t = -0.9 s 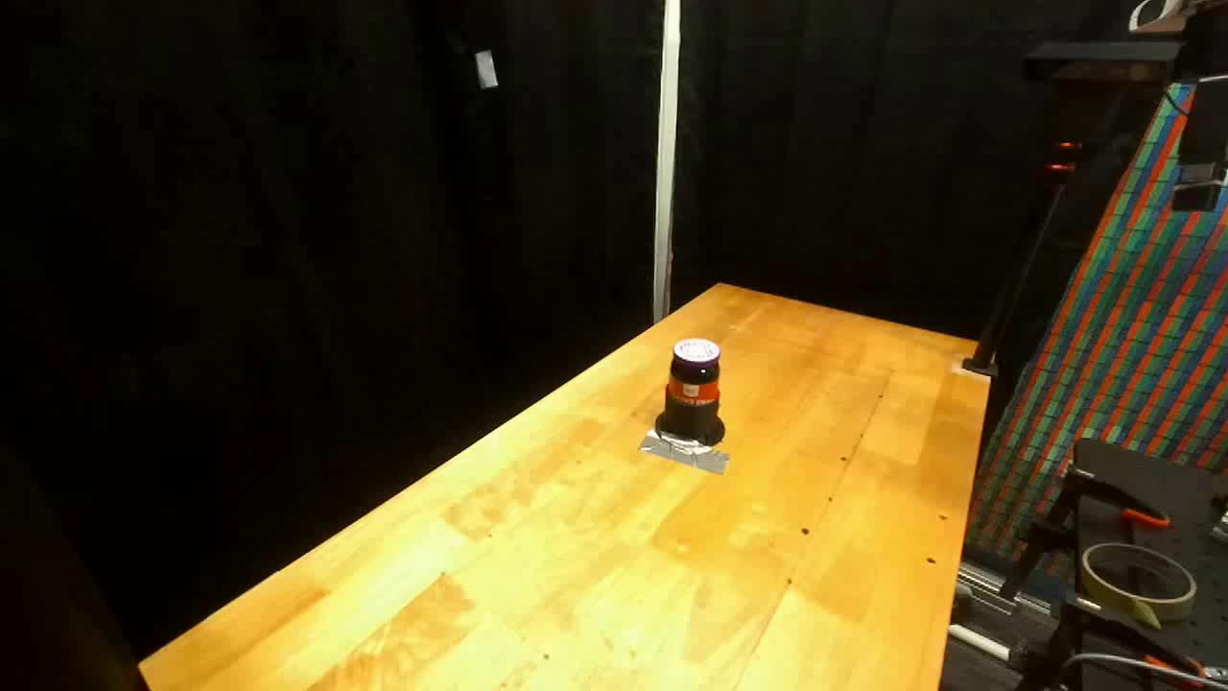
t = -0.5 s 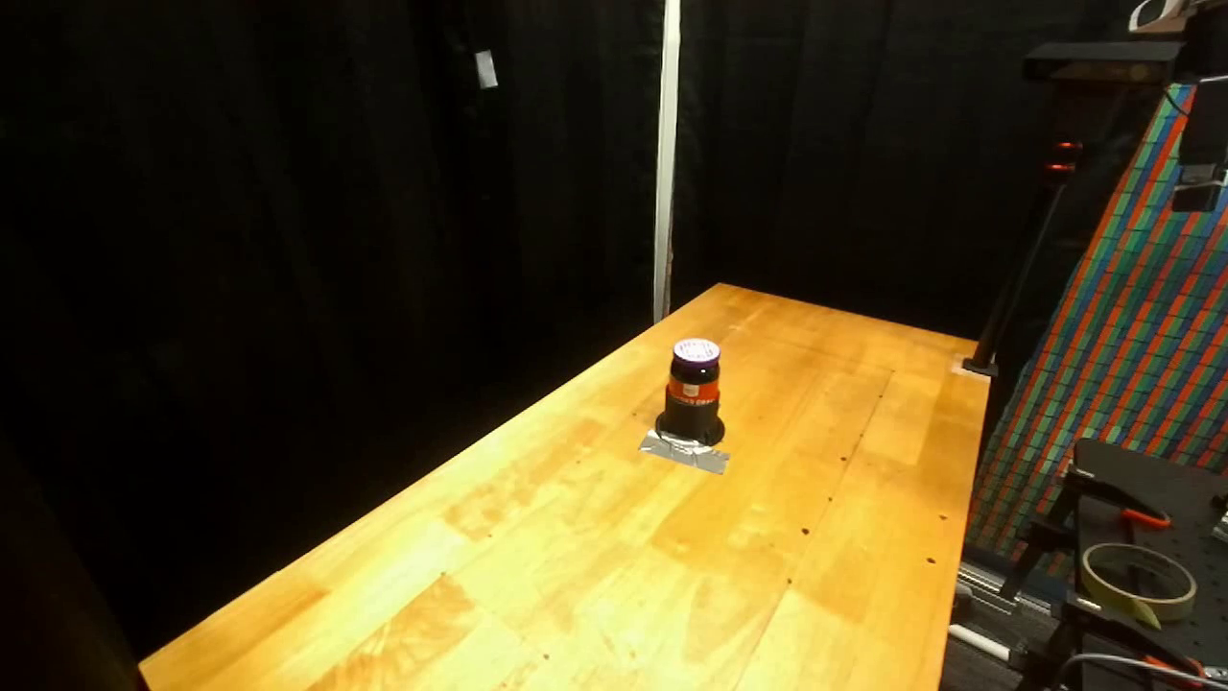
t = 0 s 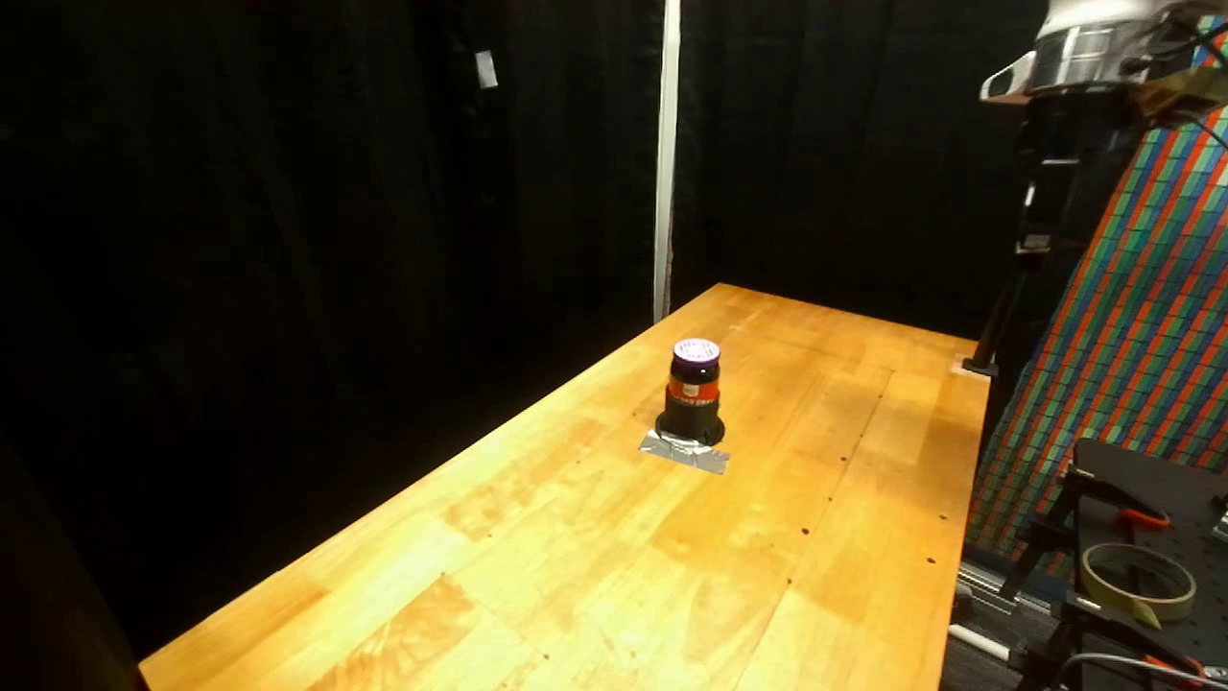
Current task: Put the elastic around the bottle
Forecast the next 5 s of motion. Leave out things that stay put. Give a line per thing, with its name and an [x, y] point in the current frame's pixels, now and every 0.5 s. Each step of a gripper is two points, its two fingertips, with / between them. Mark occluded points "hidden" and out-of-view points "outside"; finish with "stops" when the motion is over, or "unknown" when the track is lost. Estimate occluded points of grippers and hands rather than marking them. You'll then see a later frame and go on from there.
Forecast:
thin elastic band: [1030, 240] [876, 305] [744, 324] [704, 335] [690, 345] [681, 355] [686, 362] [713, 366] [729, 367] [737, 369] [737, 376]
gripper: [1024, 262]/[1026, 271] [869, 314]/[869, 332] [749, 326]/[740, 346] [703, 333]/[691, 353] [689, 336]/[676, 358] [687, 353]/[674, 376] [692, 355]/[678, 381] [742, 360]/[728, 390] [772, 366]/[765, 389] [782, 384]/[781, 390] [788, 404]/[787, 411]

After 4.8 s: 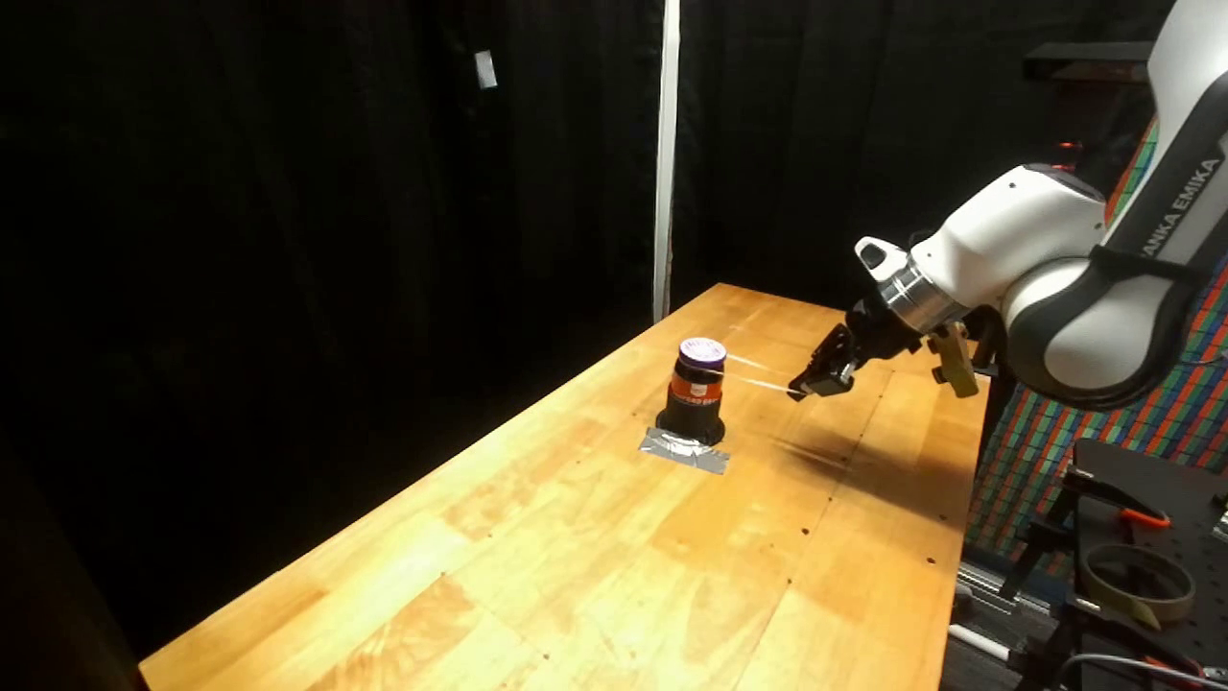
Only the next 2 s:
thin elastic band: [741, 374] [732, 378] [713, 373] [695, 369] [695, 369]
gripper: [792, 391]/[790, 398] [781, 403]/[780, 409] [743, 346]/[740, 351] [739, 326]/[734, 335] [799, 345]/[790, 378]

